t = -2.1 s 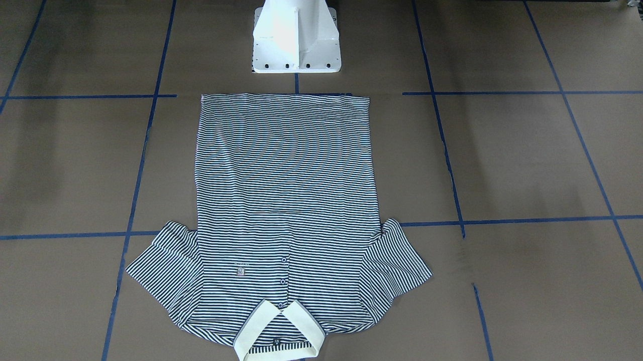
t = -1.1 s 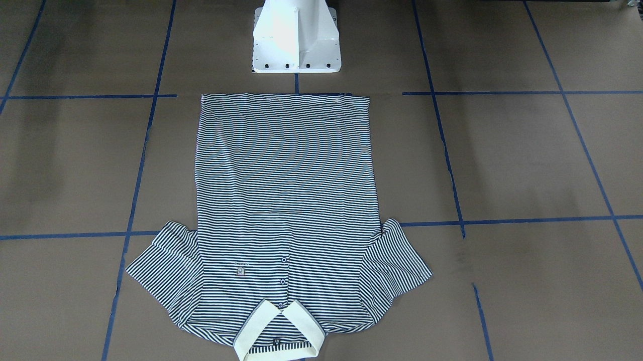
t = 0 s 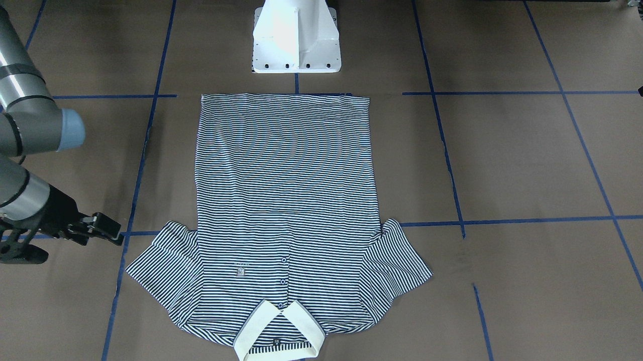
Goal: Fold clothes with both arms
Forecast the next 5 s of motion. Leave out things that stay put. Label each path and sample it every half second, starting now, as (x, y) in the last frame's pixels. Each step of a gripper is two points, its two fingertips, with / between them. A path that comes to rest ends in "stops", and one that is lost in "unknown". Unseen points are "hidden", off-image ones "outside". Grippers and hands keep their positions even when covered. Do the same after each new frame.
robot's right gripper: (121, 240)/(88, 241) (154, 266)/(126, 261) (146, 274)/(120, 268) (142, 274)/(119, 269) (141, 274)/(123, 270) (140, 273)/(122, 269) (134, 272)/(131, 271) (143, 267)/(143, 267) (178, 252)/(178, 252) (218, 267)/(218, 267) (229, 279)/(229, 279)

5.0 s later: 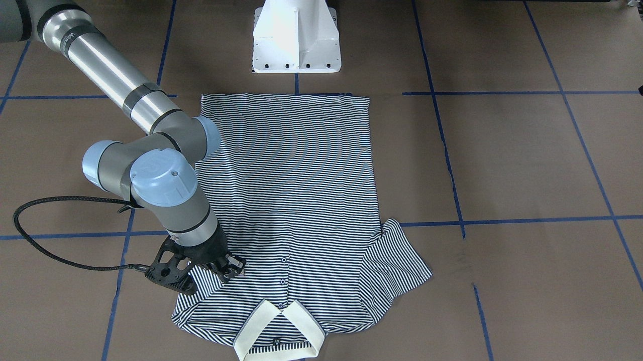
robot's left gripper: outside outside outside/(622, 134) (523, 199)/(488, 192) (462, 257)/(429, 256) (444, 283)/(419, 282) (438, 282)/(420, 282) (436, 281)/(422, 280) (434, 279)/(423, 279) (426, 278)/(425, 278) (401, 258)/(401, 258)
robot's right gripper: (228, 278)/(228, 278) (240, 277)/(232, 275) (255, 254)/(223, 248) (228, 215)/(193, 212) (210, 199)/(176, 197) stops

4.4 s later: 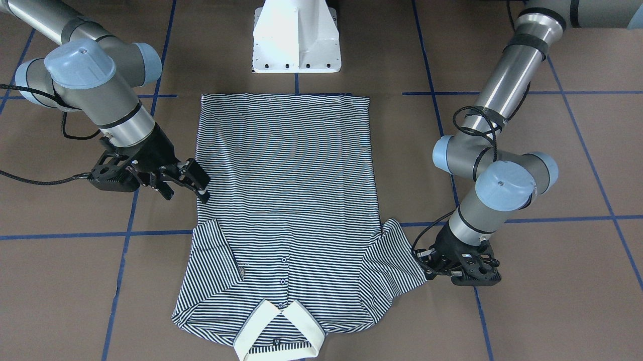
robot's left gripper: (427, 279)/(427, 279) (409, 262)/(409, 262) (365, 253)/(365, 253) (347, 264)/(347, 264) (345, 272)/(345, 273) (342, 278)/(342, 278) (345, 263)/(331, 264) (342, 185)/(321, 182) (356, 155)/(336, 151) stops
robot's right gripper: (207, 200)/(174, 198) (207, 200)/(174, 198) (207, 200)/(174, 198) (207, 200)/(174, 198) (207, 200)/(174, 197) (206, 200)/(173, 198) (210, 197)/(177, 195) (243, 157)/(215, 152) (244, 113)/(222, 104) (216, 105)/(198, 96) (211, 104)/(193, 95)

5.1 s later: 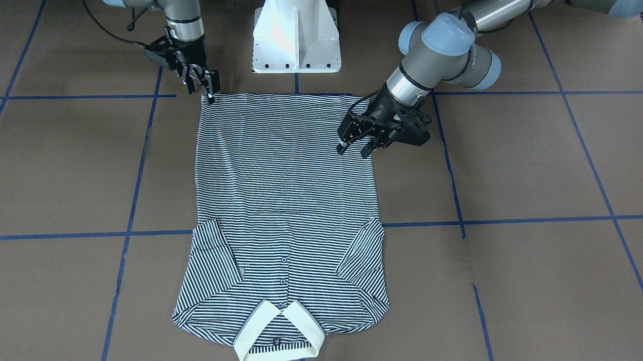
robot's left gripper: (361, 157)/(338, 153) (361, 159)/(339, 155) (361, 159)/(339, 155) (362, 159)/(340, 155) (362, 155)/(340, 152) (361, 121)/(341, 121) (379, 110)/(360, 113) (380, 106)/(362, 110) (376, 103)/(360, 106) stops
robot's right gripper: (212, 104)/(193, 94) (213, 103)/(195, 94) (212, 103)/(197, 95) (207, 101)/(204, 99) (208, 97)/(208, 96) (210, 92)/(209, 92) stops

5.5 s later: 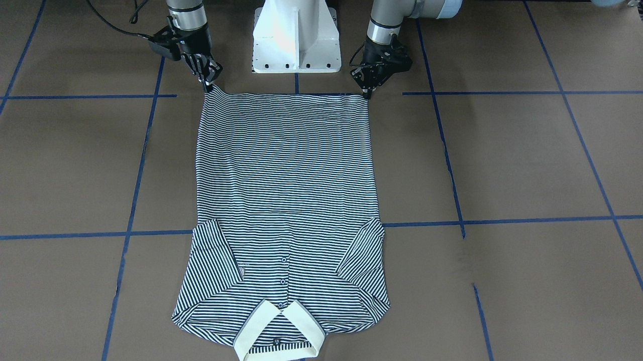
striped polo shirt with white collar: (284, 225) (287, 210) (289, 196) (292, 187) (293, 204) (294, 220) (294, 229) stops
robot's left gripper: (366, 100)/(366, 100) (362, 79)/(361, 79) (365, 51)/(365, 51) (366, 50)/(365, 50) (379, 120)/(379, 120) (396, 191)/(395, 191) (401, 234)/(401, 235) (405, 248)/(405, 248) (404, 250)/(404, 250) (401, 250)/(399, 251) (397, 242)/(391, 243)
robot's right gripper: (210, 91)/(209, 91) (212, 84)/(212, 84) (212, 65)/(211, 64) (210, 67)/(209, 67) (197, 117)/(197, 117) (193, 206)/(193, 205) (196, 262)/(196, 262) (188, 281)/(187, 281) (192, 282)/(191, 281) (207, 275)/(199, 270) (204, 243)/(191, 236)

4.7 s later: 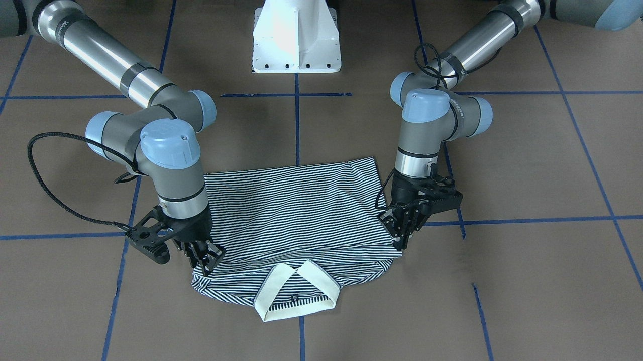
striped polo shirt with white collar: (294, 234) (294, 234) (294, 234) (294, 234) (294, 234) (294, 234) (294, 234) (275, 209) (250, 178) (230, 153) (230, 153)
robot's left gripper: (400, 250)/(396, 251) (398, 236)/(391, 237) (396, 229)/(388, 230) (392, 228)/(384, 229) (391, 228)/(383, 229) (393, 228)/(385, 229) (394, 228)/(386, 229) (393, 227)/(385, 228) (374, 208)/(366, 209) (340, 158)/(332, 158) (334, 127)/(323, 129)
robot's right gripper: (208, 268)/(197, 261) (206, 225)/(191, 217) (217, 184)/(204, 175) (217, 183)/(203, 172) (214, 184)/(199, 173) (215, 184)/(203, 174) (209, 179)/(209, 179) (193, 157)/(193, 157) (170, 83)/(169, 83) (173, 56)/(162, 51) (177, 79)/(153, 66)

